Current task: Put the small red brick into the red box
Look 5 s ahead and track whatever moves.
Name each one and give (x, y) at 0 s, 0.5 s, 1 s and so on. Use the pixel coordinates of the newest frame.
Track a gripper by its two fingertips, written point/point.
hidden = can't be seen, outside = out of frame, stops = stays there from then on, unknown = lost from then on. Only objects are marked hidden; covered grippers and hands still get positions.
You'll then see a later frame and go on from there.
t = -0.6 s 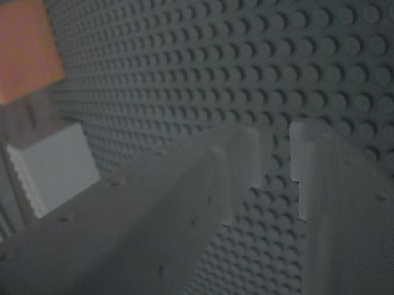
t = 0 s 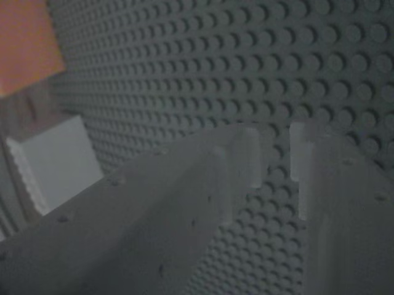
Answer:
small red brick: hidden hidden hidden (362, 21) (297, 66) (233, 112) (206, 139) (235, 141) (253, 141) (253, 141) (264, 134)
white robot gripper: (266, 139)/(297, 135) (266, 139)/(297, 135) (266, 139)/(297, 135) (250, 138)/(297, 135) (211, 136)/(297, 135) (171, 133)/(297, 135) (164, 133)/(297, 135) (204, 134)/(297, 135) (228, 135)/(297, 135) stops

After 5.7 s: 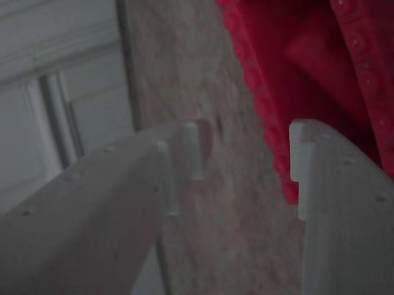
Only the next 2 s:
white robot gripper: (207, 134)/(297, 135) (240, 137)/(297, 135) (266, 139)/(297, 135) stops

